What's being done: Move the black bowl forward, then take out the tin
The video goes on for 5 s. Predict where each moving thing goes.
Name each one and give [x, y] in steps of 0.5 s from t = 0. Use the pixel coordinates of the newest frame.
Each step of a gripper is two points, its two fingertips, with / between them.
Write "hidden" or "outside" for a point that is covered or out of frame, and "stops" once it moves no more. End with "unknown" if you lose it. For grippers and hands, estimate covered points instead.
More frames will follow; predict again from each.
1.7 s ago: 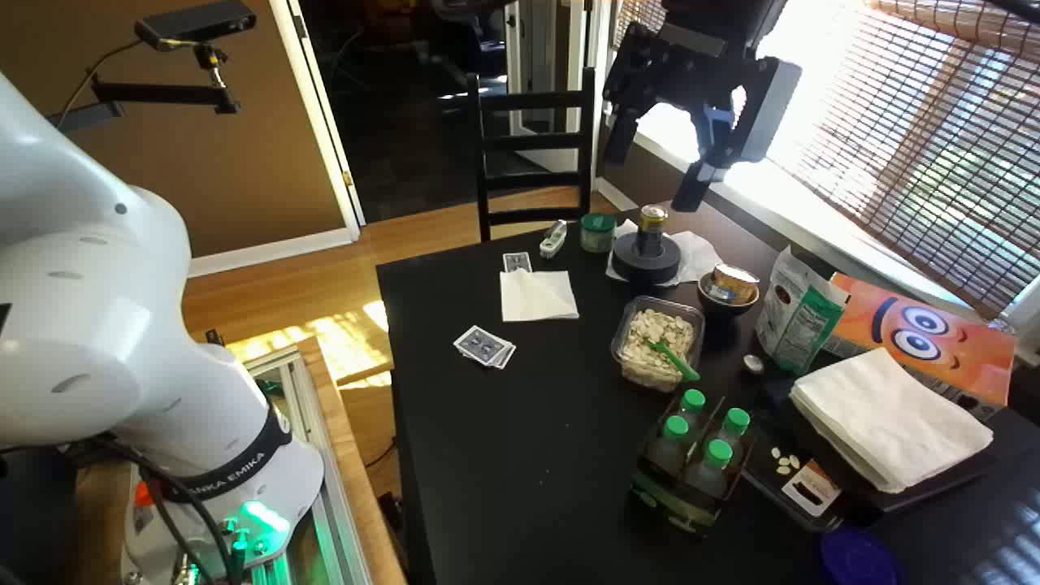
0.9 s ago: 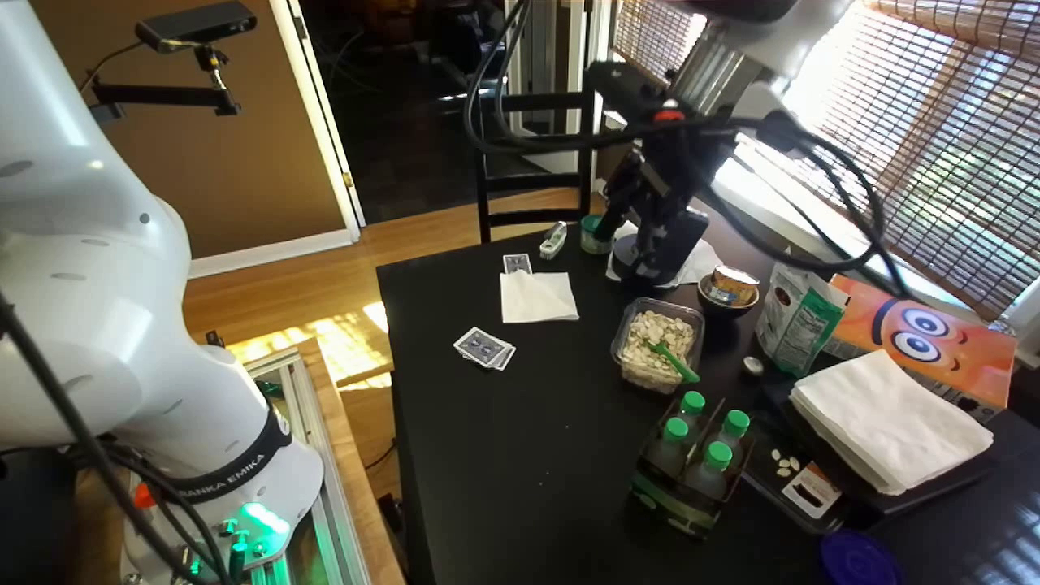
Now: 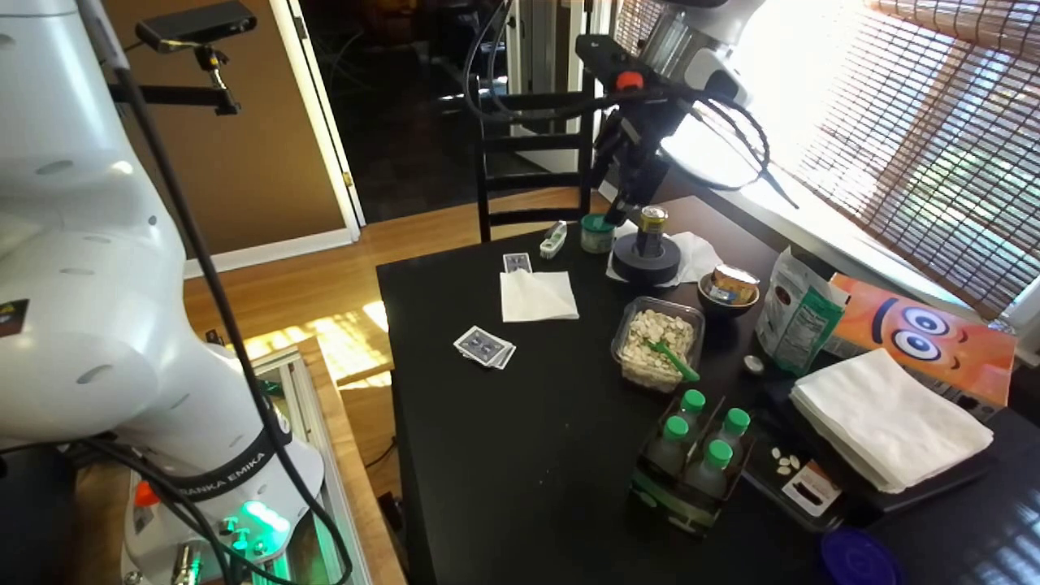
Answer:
gripper: [613, 222]/[594, 189] [635, 186]/[598, 155] [642, 184]/[605, 154] [665, 206]/[625, 187] [669, 247]/[628, 235] [677, 248]/[636, 236] [689, 259]/[646, 252] [703, 271]/[659, 270] [705, 283]/[665, 284] [703, 289]/[670, 290] [705, 287]/[695, 287]

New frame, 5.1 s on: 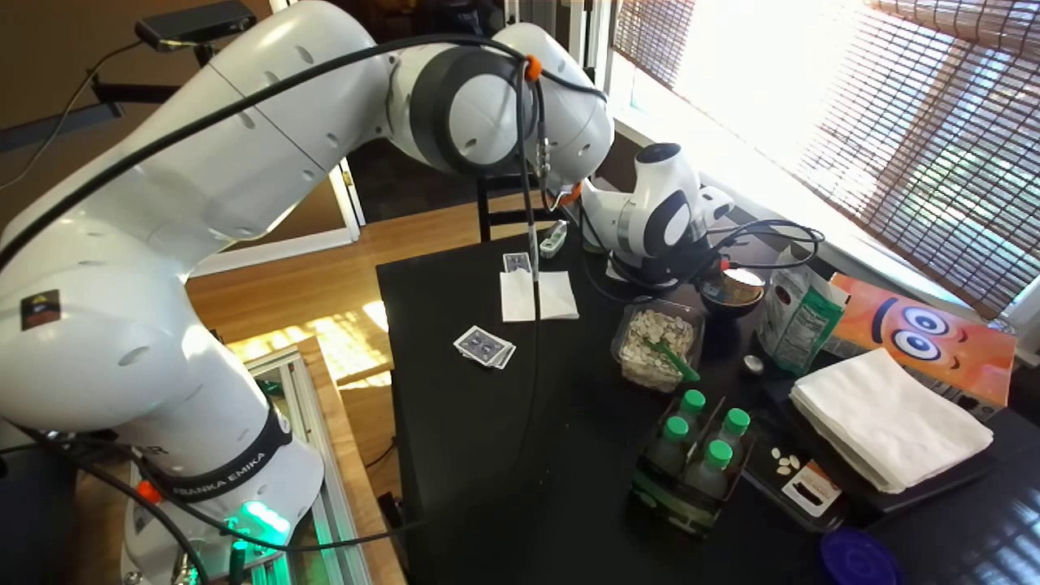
black bowl: [731, 296] [727, 294] [722, 269] [705, 257] [687, 252] [667, 240] [643, 222] [612, 223] [572, 245] [532, 267] [538, 303]
orange tin with foil lid: [739, 288] [735, 286] [732, 261] [718, 248] [700, 244] [679, 230] [655, 209] [623, 209] [581, 231] [540, 254] [546, 290]
gripper: [703, 287]/[699, 287] [700, 287]/[697, 287] [702, 251]/[699, 251] [681, 240]/[678, 239] [660, 230]/[657, 228] [657, 234]/[653, 233] [636, 202]/[632, 202] [557, 204]/[553, 204] [492, 240]/[489, 240] [489, 248]/[486, 248] [510, 298]/[506, 298]

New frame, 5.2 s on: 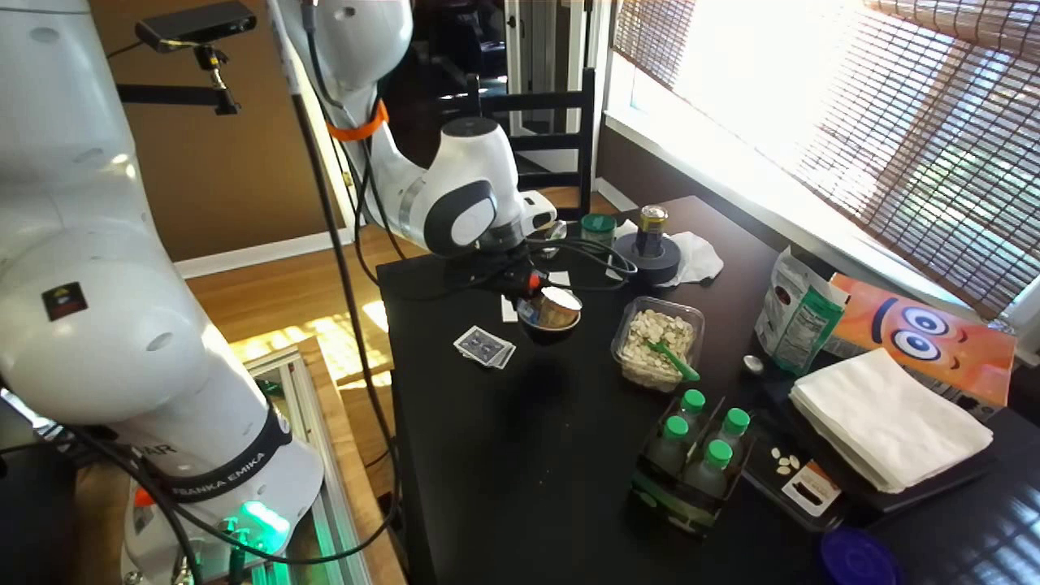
black bowl: [549, 320] [548, 311] [563, 320] stops
gripper: [522, 306]/[518, 306] [523, 298]/[520, 297] [542, 307]/[539, 307] [543, 306]/[536, 305] [568, 255]/[539, 250] [545, 261]/[500, 254] [554, 269]/[507, 273] [559, 276]/[513, 280] [563, 269]/[517, 273] [569, 262]/[527, 265] [576, 289]/[546, 291]

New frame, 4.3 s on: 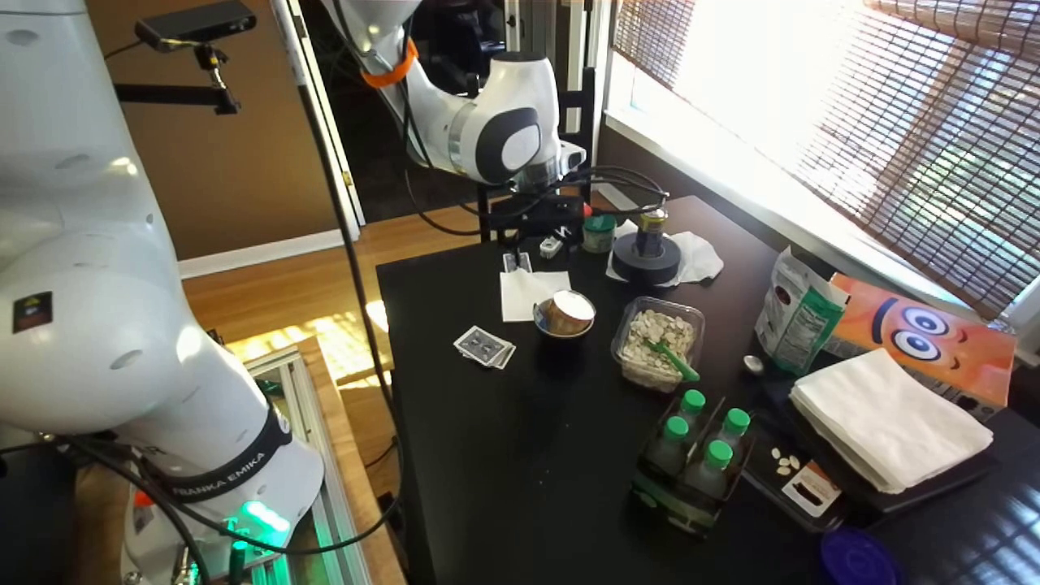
black bowl: [564, 322] [569, 321] [574, 321] [579, 320] [585, 318] stops
orange tin with foil lid: [570, 312] [575, 311] [580, 310] [586, 307] [599, 286] [609, 265] [585, 245] [572, 262] [592, 273] [598, 281] [598, 281]
gripper: [567, 258]/[522, 262] [575, 282]/[541, 285] [568, 295]/[556, 295] [567, 289]/[566, 289] [591, 268]/[590, 268] [595, 241]/[594, 241] [565, 222]/[565, 223] [557, 242]/[556, 242] [576, 254]/[576, 255] [585, 264]/[573, 266] [606, 250]/[570, 249]

